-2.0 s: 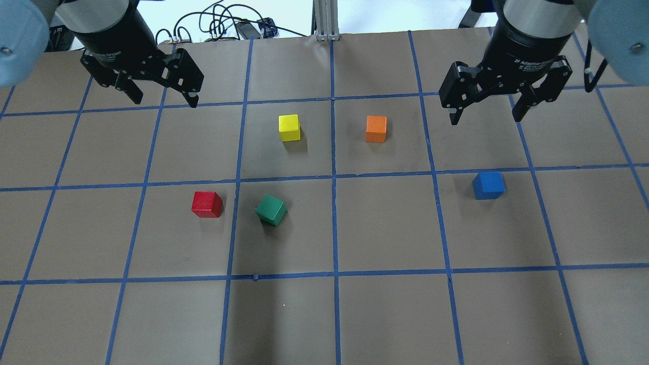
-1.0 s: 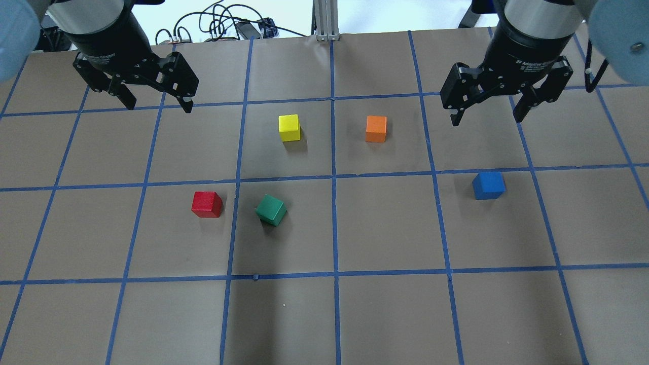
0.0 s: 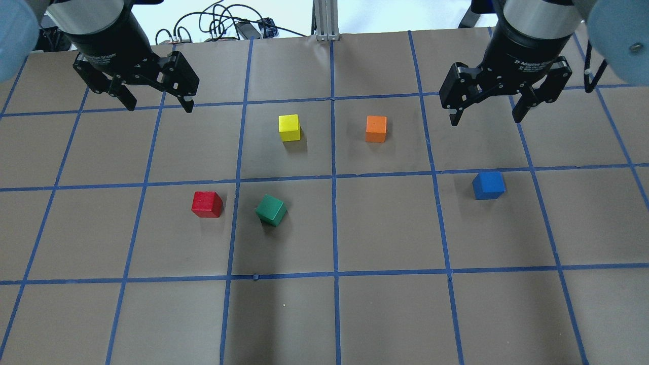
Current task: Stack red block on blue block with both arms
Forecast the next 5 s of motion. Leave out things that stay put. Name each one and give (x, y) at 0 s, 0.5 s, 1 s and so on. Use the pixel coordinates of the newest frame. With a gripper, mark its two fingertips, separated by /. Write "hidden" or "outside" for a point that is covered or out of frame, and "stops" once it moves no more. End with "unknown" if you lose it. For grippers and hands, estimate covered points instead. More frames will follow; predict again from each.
red block: (207, 205) (207, 205) (207, 205) (207, 205) (207, 204) (206, 202) (212, 187) (246, 167) (297, 159) (330, 168) (337, 170)
robot's left gripper: (136, 107)/(189, 108) (134, 114)/(186, 116) (140, 149)/(185, 149) (167, 183)/(205, 185) (183, 202)/(218, 205) (194, 207)/(219, 209) (199, 192)/(219, 193) (234, 169)/(256, 168) (290, 161)/(311, 159) (319, 172)/(340, 170) (318, 173)/(349, 169)

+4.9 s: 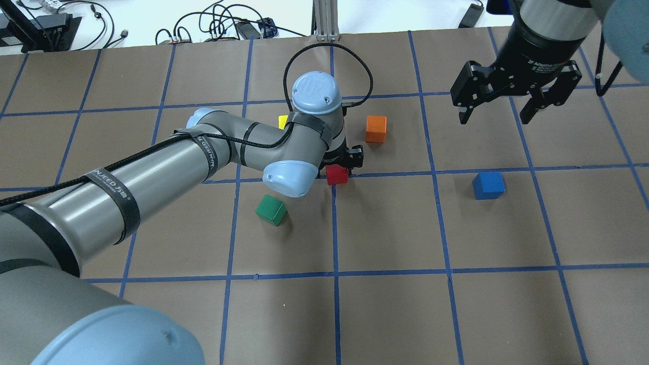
red block: (337, 170) (337, 170) (337, 170) (337, 170) (337, 170) (337, 170) (337, 170) (337, 170) (337, 170) (337, 169) (359, 145)
robot's left gripper: (322, 174)/(346, 171) (297, 153)/(334, 147) (218, 112)/(261, 109) (135, 87)/(186, 87) (136, 108)/(187, 109) (135, 112)/(186, 113) stops
robot's right gripper: (464, 119)/(520, 119) (460, 122)/(516, 122) (451, 121)/(504, 120) (399, 119)/(445, 116) (362, 137)/(404, 133) (338, 148)/(377, 143) (323, 160)/(359, 154) (323, 165)/(358, 159) (325, 168)/(357, 163) (330, 168)/(351, 164) (350, 141)/(372, 140)

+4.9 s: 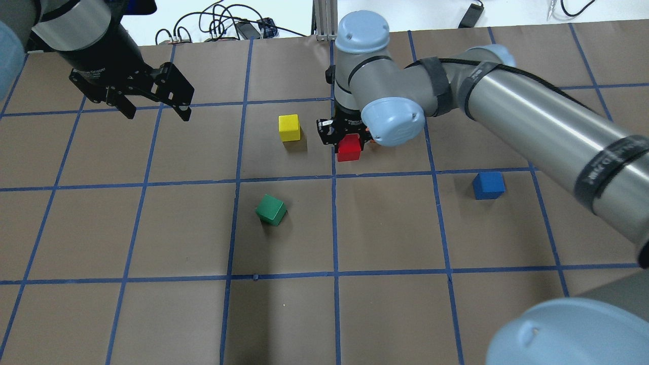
red block: (349, 147) (414, 136) (460, 145) (497, 157) (497, 163) (499, 170) (497, 173) stops
robot's right gripper: (342, 146)/(363, 144) (403, 132)/(428, 134) (457, 140)/(483, 142) (487, 154)/(512, 154) (488, 160)/(512, 158) (490, 168)/(513, 166) (489, 172)/(512, 170) (489, 172)/(512, 170) (486, 174)/(516, 171) (488, 167)/(526, 164) (495, 143)/(541, 139)

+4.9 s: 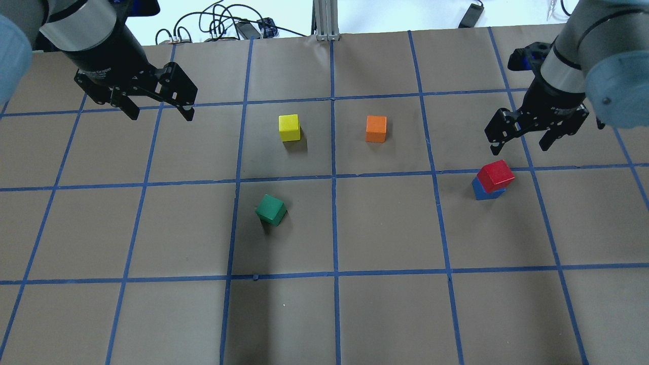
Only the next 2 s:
robot's right gripper: (496, 150)/(541, 146) (467, 127)/(517, 121) (450, 127)/(501, 118) (450, 123)/(502, 114) (451, 122)/(504, 112)

